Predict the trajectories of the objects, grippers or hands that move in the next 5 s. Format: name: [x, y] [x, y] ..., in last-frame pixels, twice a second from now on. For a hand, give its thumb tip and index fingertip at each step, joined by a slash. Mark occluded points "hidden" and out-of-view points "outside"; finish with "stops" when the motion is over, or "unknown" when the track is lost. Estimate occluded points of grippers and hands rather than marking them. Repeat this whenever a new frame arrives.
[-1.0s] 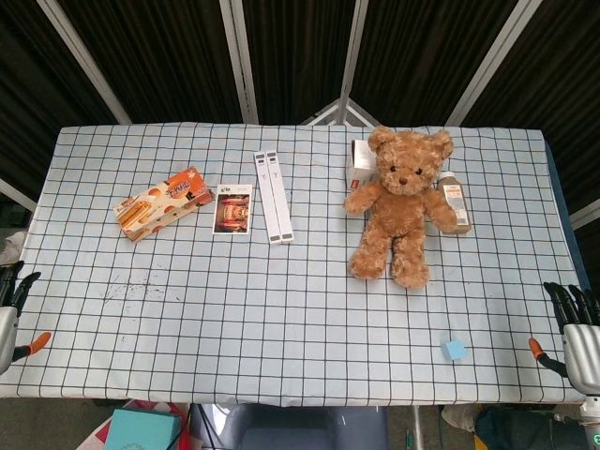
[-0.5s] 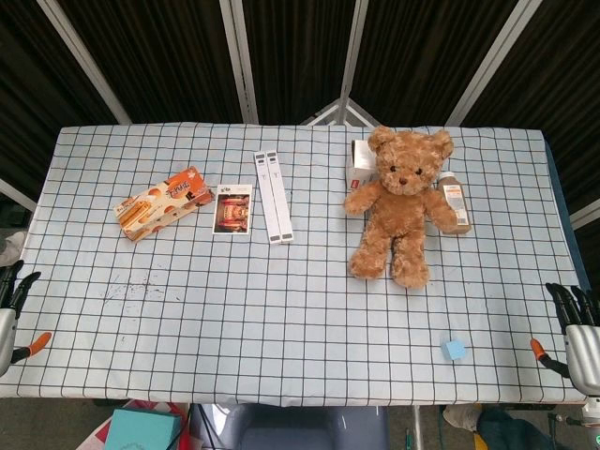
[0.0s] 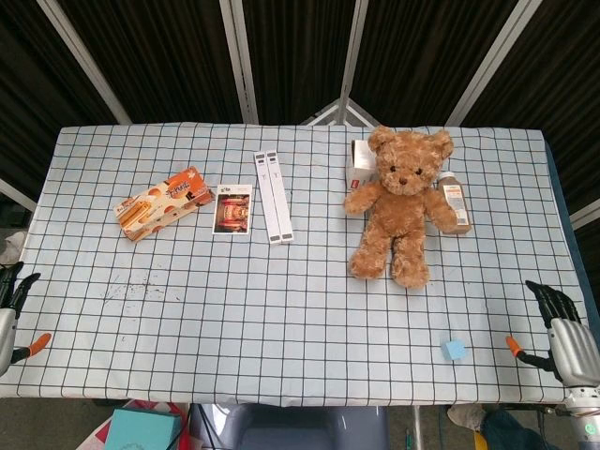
right robot hand: [508, 337]/[526, 281] [461, 274]/[481, 235] [439, 237]/[460, 207] [437, 224]/[452, 207] [441, 218]/[455, 207] [449, 214]/[459, 202] [444, 217]/[454, 206] [439, 218]/[449, 207] [440, 221]/[450, 210] [442, 222]/[451, 211] [440, 220]/[449, 205]

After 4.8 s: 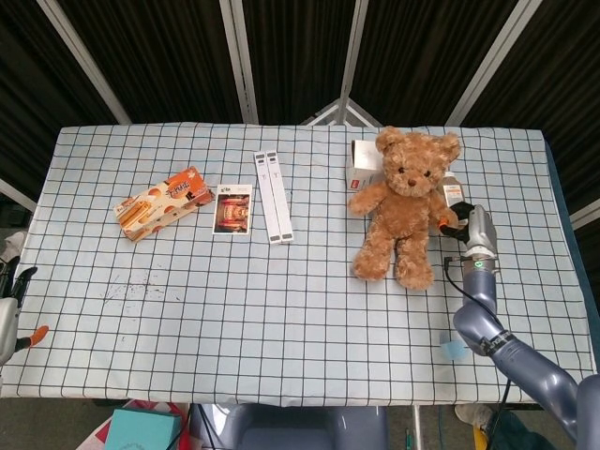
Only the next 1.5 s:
right robot hand: [442, 220]/[451, 209] [437, 219]/[447, 199] [479, 229]/[484, 206] [502, 307]/[498, 273]

